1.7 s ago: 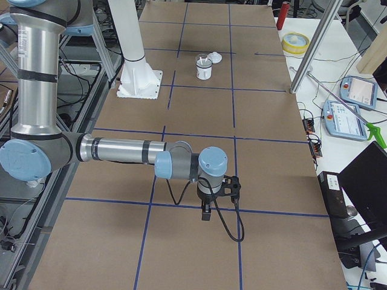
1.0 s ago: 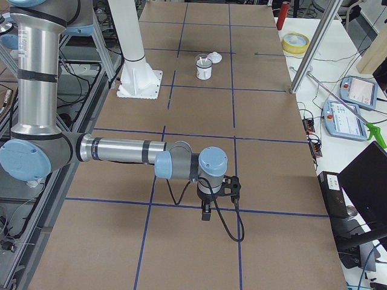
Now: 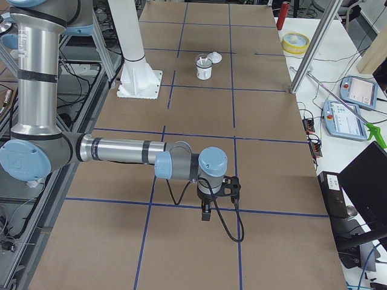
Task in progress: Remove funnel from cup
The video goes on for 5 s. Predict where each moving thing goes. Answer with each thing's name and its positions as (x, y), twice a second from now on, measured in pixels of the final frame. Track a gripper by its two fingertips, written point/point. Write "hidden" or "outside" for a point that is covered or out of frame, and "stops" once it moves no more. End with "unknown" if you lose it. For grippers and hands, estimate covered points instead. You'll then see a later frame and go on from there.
clear glass funnel: (203, 60) (203, 60) (203, 60) (203, 60) (203, 60) (203, 60) (203, 60) (203, 60) (203, 56) (210, 53) (227, 51)
robot's left gripper: outside (231, 16)/(231, 18) (220, 40)/(222, 44) (210, 56)/(213, 65) (206, 63)/(209, 72) (206, 65)/(208, 72) (206, 65)/(207, 71) (206, 65)/(206, 69) (205, 66)/(205, 66) (205, 52)/(205, 52) (223, 37)/(223, 37)

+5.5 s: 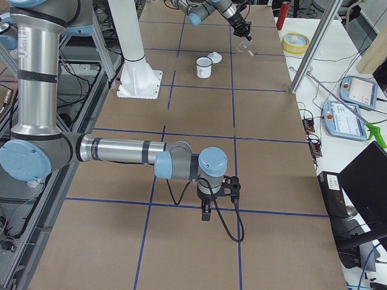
clear glass funnel: (245, 48) (253, 53) (256, 56) stops
robot's left gripper: (248, 42)/(248, 42) (258, 51)/(258, 51) (258, 54)/(258, 54) (256, 55)/(259, 54) (253, 51)/(262, 47) (240, 44)/(245, 46) (227, 36)/(230, 41) (216, 41)/(218, 47) (211, 49)/(212, 56) (210, 53)/(211, 59) (211, 55)/(212, 60)

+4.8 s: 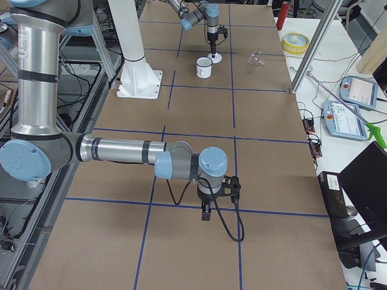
white lid with knob: (215, 57) (215, 57) (215, 57) (215, 57) (215, 57) (215, 55) (217, 48) (217, 46) (214, 50) (211, 54) (209, 57)
robot's left gripper: (211, 54)/(212, 60) (211, 55)/(212, 60) (214, 53)/(215, 58) (214, 53)/(215, 58) (214, 54)/(215, 58) (214, 55)/(214, 58) (215, 51)/(216, 54) (219, 36)/(220, 38) (214, 40)/(215, 42) (209, 52)/(211, 55) (208, 54)/(209, 57)

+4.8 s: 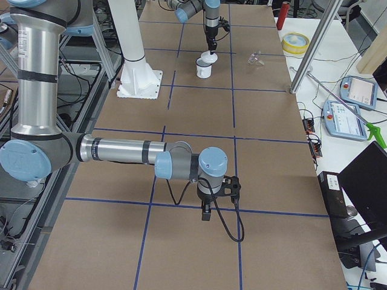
robot's left gripper: (208, 54)/(210, 56) (206, 55)/(208, 58) (204, 56)/(206, 58) (204, 56)/(206, 59) (204, 56)/(205, 59) (204, 56)/(205, 59) (204, 57)/(205, 59) (204, 57)/(205, 59) (204, 56)/(206, 60) (206, 46)/(208, 52) (222, 17)/(222, 23)

